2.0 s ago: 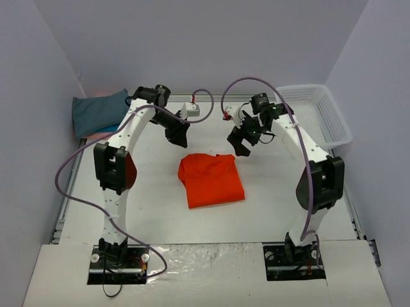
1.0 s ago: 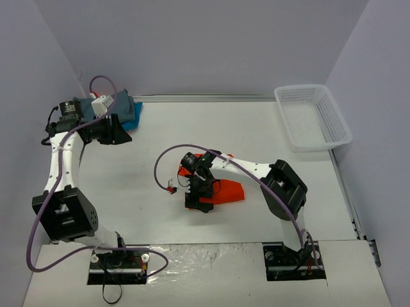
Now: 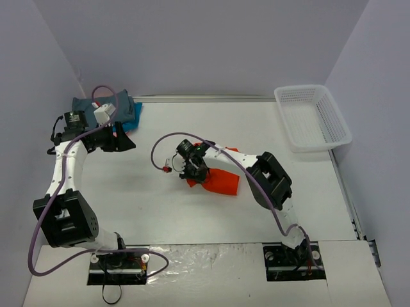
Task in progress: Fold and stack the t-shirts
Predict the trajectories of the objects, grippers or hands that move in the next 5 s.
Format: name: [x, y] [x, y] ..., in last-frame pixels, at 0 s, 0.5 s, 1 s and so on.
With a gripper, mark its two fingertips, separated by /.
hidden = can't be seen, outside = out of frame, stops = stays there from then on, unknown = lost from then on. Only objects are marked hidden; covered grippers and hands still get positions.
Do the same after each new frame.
orange t-shirt: [215, 168] [220, 159] [220, 159] [224, 159] stops
robot's left gripper: [127, 146]/[135, 146] [143, 152]/[154, 148] [155, 156]/[166, 152] [151, 146]/[164, 146] [155, 145]/[168, 149] [150, 150]/[165, 153] [144, 148]/[159, 150] [142, 148]/[157, 149] [144, 149]/[159, 150] [171, 158]/[180, 151] [195, 160]/[200, 150]
robot's right gripper: [199, 182]/[200, 182] [204, 170]/[204, 169] [204, 168]/[204, 168] [209, 169]/[209, 169] [207, 178]/[212, 159] [207, 175]/[212, 156] [208, 178]/[213, 159] [202, 186]/[204, 171] [205, 181]/[205, 181] [204, 173]/[204, 173] [205, 171]/[205, 171]

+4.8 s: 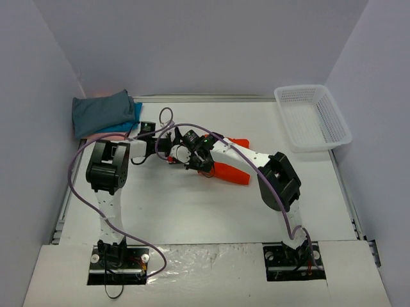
orange t-shirt: [224, 159] [225, 159] [226, 159] [223, 156] [205, 144] [159, 119] [145, 115] [129, 109] [110, 105] [107, 111] [105, 112]
robot's left gripper: [189, 160]/[195, 151] [203, 165]/[208, 154] [212, 168]/[215, 164] [212, 165]/[212, 165] [191, 148]/[192, 148] [138, 117]/[138, 117] [126, 108]/[126, 108] [108, 99]/[108, 99] [85, 95]/[85, 95] [79, 110]/[85, 110] [66, 109]/[86, 108]
robot's right gripper: [204, 172]/[204, 172] [205, 171]/[205, 171] [207, 171]/[207, 171] [226, 175]/[230, 152] [241, 190]/[246, 170] [237, 199]/[242, 181] [236, 203]/[241, 187] [236, 203]/[241, 186] [236, 203]/[242, 186] [236, 203]/[242, 186] [238, 201]/[244, 184]

